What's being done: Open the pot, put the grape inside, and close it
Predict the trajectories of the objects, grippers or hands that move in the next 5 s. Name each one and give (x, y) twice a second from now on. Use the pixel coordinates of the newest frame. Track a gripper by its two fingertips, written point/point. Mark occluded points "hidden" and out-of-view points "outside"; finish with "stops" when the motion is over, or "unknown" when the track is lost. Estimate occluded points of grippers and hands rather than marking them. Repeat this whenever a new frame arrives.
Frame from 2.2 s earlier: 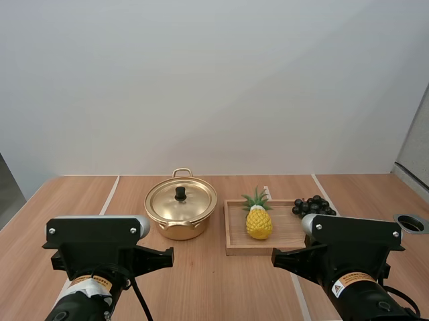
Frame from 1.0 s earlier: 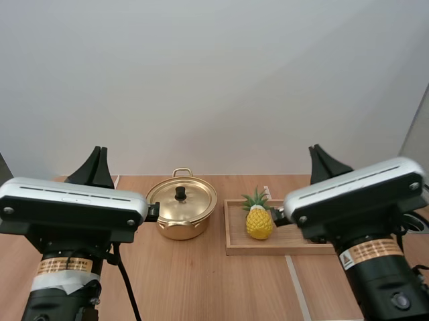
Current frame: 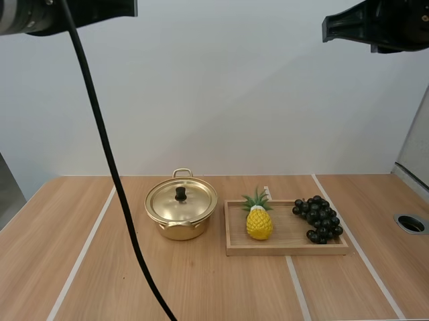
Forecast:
robot's left gripper: outside (130, 71)/(131, 71) (140, 81)/(141, 81) (142, 84)/(143, 84) (143, 101)/(160, 103) (136, 104)/(172, 108) (144, 124)/(177, 127) (149, 150)/(179, 155) (157, 179)/(184, 185) (164, 176)/(190, 184) (171, 175)/(196, 184)
robot's right gripper: (375, 38)/(375, 38) (341, 86)/(341, 86) (337, 114)/(337, 114) (342, 149)/(342, 149) (352, 151)/(362, 148) (335, 156)/(378, 146) (326, 158)/(367, 150) stops

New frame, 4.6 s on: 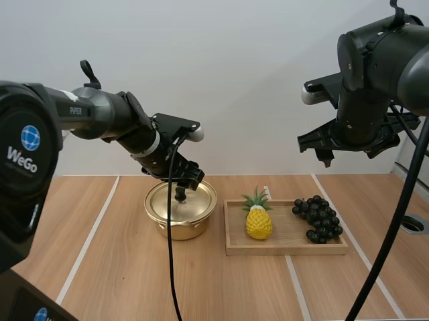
gold pot lid with black knob: (181, 199) (181, 199) (181, 199) (183, 194) (170, 126) hidden hidden hidden hidden hidden hidden
robot's left gripper: (170, 175)/(196, 184) (170, 177)/(196, 187) (171, 186)/(195, 194) (178, 189)/(188, 191) (170, 118)/(181, 122) outside outside outside stops
robot's right gripper: (326, 158)/(367, 150) (326, 158)/(367, 150) (326, 158)/(367, 150) (326, 158)/(367, 150) (326, 158)/(368, 150) (326, 156)/(367, 146) (308, 158)/(346, 151) (300, 187)/(335, 182) (311, 188)/(347, 187) (306, 200)/(340, 199) (312, 210)/(345, 210)

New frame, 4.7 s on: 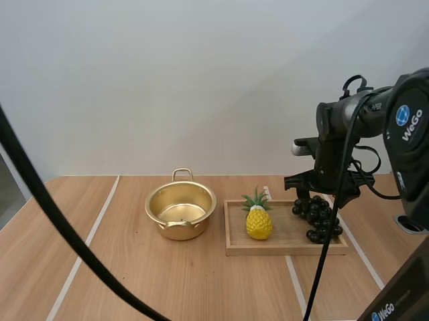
bunch of dark grapes: (319, 218) (319, 218) (319, 218) (319, 202) (319, 186) (279, 173) (229, 160) (202, 167) (189, 181) (188, 190) (184, 188)
robot's right gripper: (305, 203)/(338, 202) (311, 212)/(344, 212) (307, 219)/(338, 218) (314, 210)/(325, 210) (319, 181)/(329, 180) (296, 141)/(306, 140) (232, 153)/(239, 149) (197, 164)/(204, 158) (193, 181)/(199, 177) (193, 189)/(198, 184) (185, 180)/(191, 176)

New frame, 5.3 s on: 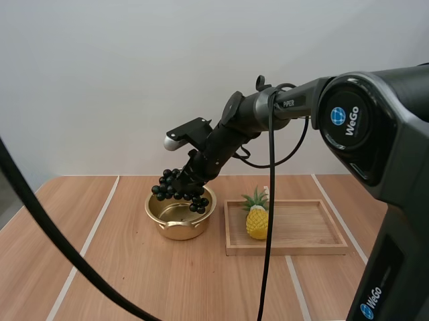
bunch of dark grapes: (180, 189) (178, 202) (181, 203) (181, 205) stops
robot's right gripper: (184, 188)/(190, 184) (188, 205)/(193, 202) (194, 208)/(199, 204) (193, 210)/(198, 206) (196, 216)/(201, 213) (192, 216)/(202, 211) (183, 218)/(204, 206) (174, 159)/(197, 148) (201, 89)/(231, 80) (272, 24)/(313, 17) outside

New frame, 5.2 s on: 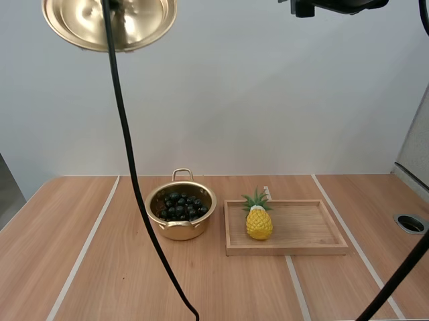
gold pot lid with black knob: (109, 6) (143, 98) (157, 142) (169, 170) (176, 187) (178, 192) (180, 198) stops
robot's left gripper: outside (134, 81)/(149, 85) (151, 128)/(164, 131) (164, 156)/(175, 159) (171, 174)/(181, 177) (173, 183)/(183, 185) (176, 185)/(186, 188) (175, 191)/(185, 193) (175, 191)/(185, 194) (167, 192)/(194, 198) (160, 129)/(188, 136)
robot's right gripper: (295, 1)/outside outside outside outside (301, 1)/outside (302, 3)/outside (303, 3)/outside (303, 3)/outside (303, 3)/outside (303, 4)/outside (305, 7)/outside

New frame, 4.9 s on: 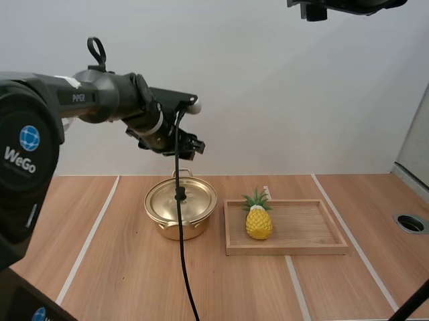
robot's left gripper: (164, 149)/(192, 156) (131, 28)/(161, 40) outside outside (64, 35)/(64, 35) (47, 61)/(47, 61) (82, 118)/(82, 118) (114, 193)/(114, 193) (117, 227)/(117, 227) stops
robot's right gripper: (305, 6)/outside (306, 8)/(355, 0) (331, 1)/(331, 1) (332, 22)/(332, 22) (329, 82)/(330, 82) (327, 120)/(327, 120) (317, 146)/(317, 146) (307, 209)/(307, 209) (303, 229)/(303, 229) (303, 230)/(303, 230) (299, 235)/(299, 235)

